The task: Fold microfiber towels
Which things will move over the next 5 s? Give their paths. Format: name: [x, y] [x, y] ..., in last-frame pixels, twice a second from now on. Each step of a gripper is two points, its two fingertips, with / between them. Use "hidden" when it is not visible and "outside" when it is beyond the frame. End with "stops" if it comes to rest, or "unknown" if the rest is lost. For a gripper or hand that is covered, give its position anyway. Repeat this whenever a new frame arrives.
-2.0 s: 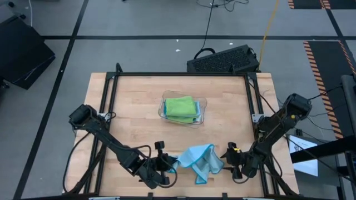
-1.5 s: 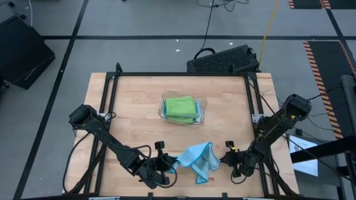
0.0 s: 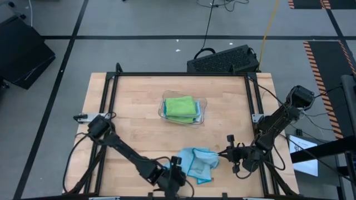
light blue microfiber towel: [194, 164] [194, 164] [194, 164] [194, 163] [194, 163] [193, 162] [191, 159] [189, 156] [187, 161] stops
robot's left gripper: [185, 173]/[184, 180] [183, 168]/[181, 177] [186, 174]/[186, 175] [186, 176]/[186, 178] [185, 171]/[184, 179] [184, 172]/[182, 176] [186, 163]/[186, 163] [173, 156]/[173, 157] [168, 158]/[168, 159] [175, 159]/[175, 160] [177, 153]/[178, 159]
robot's right gripper: [217, 154]/[217, 154] [218, 155]/[217, 155] [217, 155]/[217, 155] [217, 152]/[217, 152] [217, 152]/[217, 151] [217, 152]/[217, 151] [217, 151]/[217, 150] [211, 145]/[211, 145] [211, 149]/[211, 149] stops

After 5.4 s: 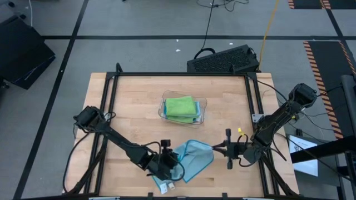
light blue microfiber towel: [184, 163] [184, 163] [185, 164] [185, 164] [185, 164] [185, 164] [185, 164] [187, 159] [192, 142] [194, 146] [194, 156]
robot's left gripper: [178, 154]/[179, 159] [178, 154]/[178, 155] [173, 147]/[173, 147] [173, 149]/[173, 149] [174, 150]/[174, 150] [175, 150]/[175, 150] [174, 150]/[175, 150] [176, 148]/[176, 148] [173, 136]/[173, 136] [164, 150]/[164, 150] [176, 150]/[176, 150]
robot's right gripper: [211, 148]/[211, 148] [211, 148]/[211, 148] [218, 163]/[217, 159] [223, 163]/[224, 155] [225, 163]/[226, 158] [219, 160]/[221, 154] [217, 155]/[218, 153] [216, 147]/[216, 147] [215, 131]/[215, 131] [223, 140]/[223, 140] [219, 143]/[219, 143]

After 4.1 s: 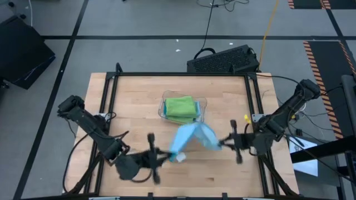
light blue microfiber towel: [194, 138] [194, 148] [194, 158] stops
robot's left gripper: [176, 151]/[176, 151] [166, 154]/[166, 154] [177, 147]/[177, 147] stops
robot's right gripper: [216, 142]/[216, 142] [222, 141]/[222, 141] [218, 139]/[218, 139] [223, 151]/[223, 146] [223, 147]/[224, 137] [229, 150]/[229, 144] [228, 160]/[227, 158] [228, 158]/[228, 156] [228, 160]/[227, 158] [229, 157]/[229, 155] [226, 155]/[226, 149]

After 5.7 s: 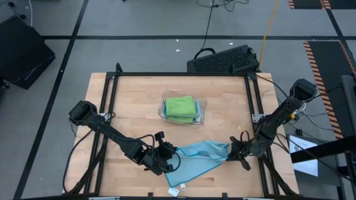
light blue microfiber towel: [194, 161] [194, 161] [194, 161] [194, 161] [195, 162] [195, 169] [182, 162] [182, 137] [184, 146] [183, 158] [184, 146]
robot's left gripper: [178, 148]/[178, 148] [178, 149]/[178, 149] [178, 149]/[178, 149] [178, 149]/[178, 149] [182, 157]/[182, 157] [178, 176]/[178, 177] [160, 138]/[160, 138] [154, 123]/[155, 123] [170, 152]/[170, 152] [158, 135]/[158, 135] [154, 126]/[154, 127]
robot's right gripper: [225, 161]/[225, 160] [221, 152]/[221, 151] [222, 154]/[221, 151] [224, 155]/[223, 153] [223, 156]/[223, 156] [224, 165]/[224, 165] [221, 140]/[221, 140] [213, 117]/[213, 117] [218, 138]/[218, 138] [223, 138]/[223, 138] [215, 122]/[215, 121]

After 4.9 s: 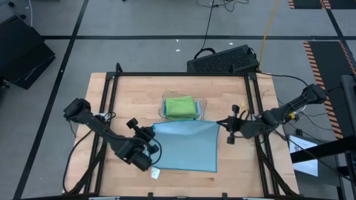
light blue microfiber towel: [184, 146] [183, 149] [182, 152] stops
robot's left gripper: [153, 126]/[153, 127] [155, 133]/[155, 133] [151, 136]/[151, 136] [153, 139]/[153, 139] [153, 143]/[153, 143] [153, 145]/[153, 145] [153, 145]/[153, 145] [153, 144]/[153, 144] [153, 144]/[153, 144] [153, 145]/[153, 146] [153, 149]/[153, 150]
robot's right gripper: [217, 122]/[217, 122] [212, 133]/[212, 133] [215, 142]/[215, 142] [212, 147]/[212, 147] [213, 150]/[213, 149] [214, 151]/[214, 151] [213, 152]/[213, 151] [213, 155]/[213, 154] [212, 156]/[212, 156] stops

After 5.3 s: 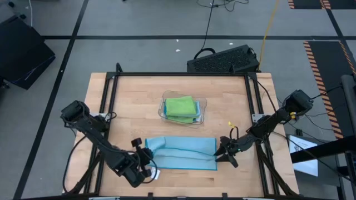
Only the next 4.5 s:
robot's left gripper: [153, 152]/[154, 154] [151, 153]/[152, 158] [150, 155]/[151, 160] [152, 148]/[154, 152] [152, 158]/[153, 162] [149, 167]/[150, 172] [154, 157]/[155, 162] [151, 157]/[153, 162] [152, 144]/[154, 149] [146, 137]/[148, 141]
robot's right gripper: [214, 161]/[213, 157] [218, 166]/[216, 161] [222, 170]/[220, 165] [219, 164]/[217, 160] [217, 161]/[215, 158] [215, 158]/[214, 155] [214, 159]/[212, 156] [209, 156]/[209, 155] [205, 155]/[205, 155] [196, 163]/[196, 162]

